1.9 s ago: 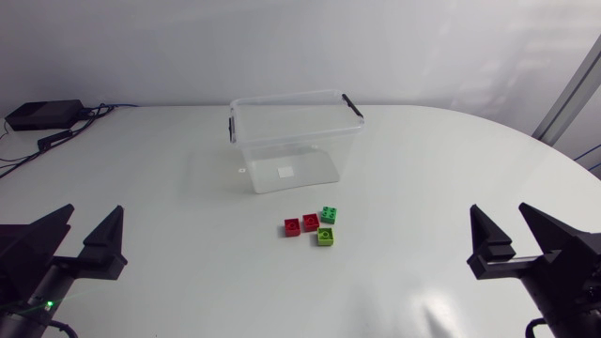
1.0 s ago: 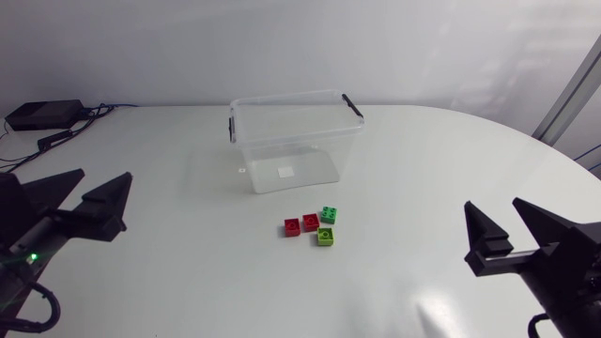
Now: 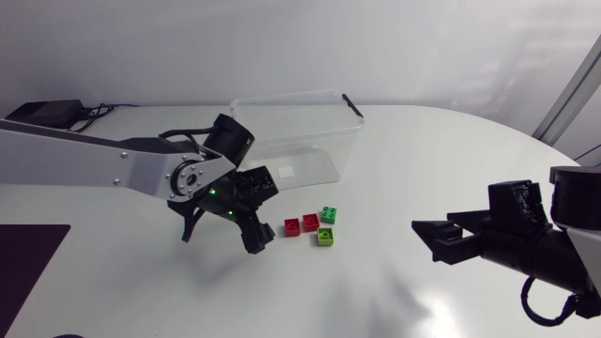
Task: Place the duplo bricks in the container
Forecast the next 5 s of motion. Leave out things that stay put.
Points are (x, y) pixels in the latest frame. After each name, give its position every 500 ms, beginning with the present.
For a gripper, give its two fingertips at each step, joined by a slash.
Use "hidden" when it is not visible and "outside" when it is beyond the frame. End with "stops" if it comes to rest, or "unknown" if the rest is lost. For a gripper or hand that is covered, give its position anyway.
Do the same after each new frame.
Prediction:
red duplo brick: (292, 227) (292, 227) (294, 231) (288, 227) (273, 178) (261, 102) (262, 103) (257, 161) hidden (258, 160) hidden
lime duplo brick: (325, 237) (325, 237) (325, 237) (325, 237) hidden (325, 238) (332, 238) (352, 188) (344, 126) (330, 119) (313, 163)
robot's left gripper: (259, 210)/(271, 244) (284, 212)/(291, 243) (289, 231)/(291, 252) (282, 239)/(283, 251) (266, 187)/(267, 199) (255, 110)/(262, 120) (255, 109)/(265, 119) (251, 96)/(274, 120) (280, 159)/(294, 195) (301, 192)/(309, 230) (304, 214)/(309, 250)
robot's right gripper: (410, 225)/(447, 218) (390, 246)/(423, 227) (372, 257)/(401, 236) (332, 253)/(358, 229) (317, 243)/(345, 225) (313, 241)/(338, 228) (323, 239)/(333, 233) (340, 188)/(352, 184) (332, 124)/(345, 121) (321, 113)/(333, 112) (315, 117)/(343, 112)

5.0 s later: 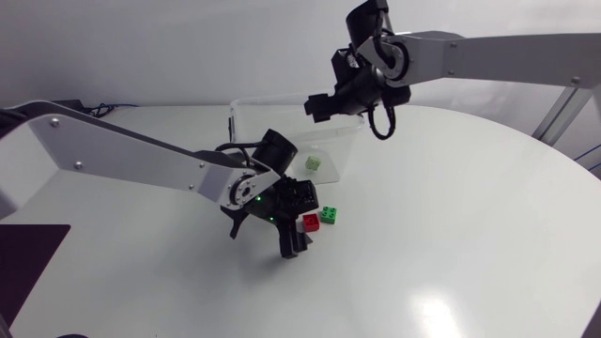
red duplo brick: (311, 223) (311, 223) (311, 223) (312, 223) (311, 216) (310, 198) (309, 180) (290, 115) (280, 106) (280, 150) (280, 167)
green duplo brick: (328, 215) (328, 215) (328, 215) (328, 215) (328, 215) (328, 215) (328, 215) (328, 215) (328, 215) (332, 201) (328, 190)
robot's left gripper: (304, 214)/(309, 250) (309, 212)/(314, 243) (315, 221)/(318, 244) (306, 214)/(309, 243) (305, 216)/(306, 243) (308, 227)/(308, 243) (304, 204)/(305, 217) (282, 105)/(289, 116) (275, 113)/(284, 121) (259, 100)/(284, 121) (215, 76)/(249, 101)
robot's right gripper: (314, 117)/(342, 112) (340, 177)/(371, 166) (346, 200)/(377, 187) (348, 205)/(378, 193) (349, 208)/(378, 196) (349, 214)/(379, 201) (346, 226)/(371, 210) (329, 223)/(349, 205) (325, 228)/(343, 208) (331, 226)/(337, 218) (342, 163)/(352, 155)

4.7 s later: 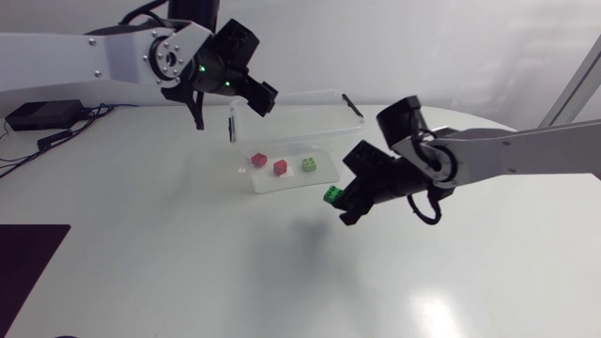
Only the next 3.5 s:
green duplo brick: (333, 195) (324, 186) (315, 177) (308, 169) stops
robot's left gripper: (245, 80)/(275, 104) (196, 77)/(233, 102) (141, 74)/(186, 99) (98, 76)/(152, 100) (64, 95)/(126, 119) (10, 104)/(86, 125) (30, 158)/(99, 170) (72, 204)/(127, 208)
robot's right gripper: (335, 206)/(342, 198) (337, 129)/(348, 123) (317, 123)/(329, 117) (326, 109)/(359, 95) (406, 112)/(453, 95) (484, 133)/(549, 119) (491, 174)/(554, 166) (476, 205)/(531, 203)

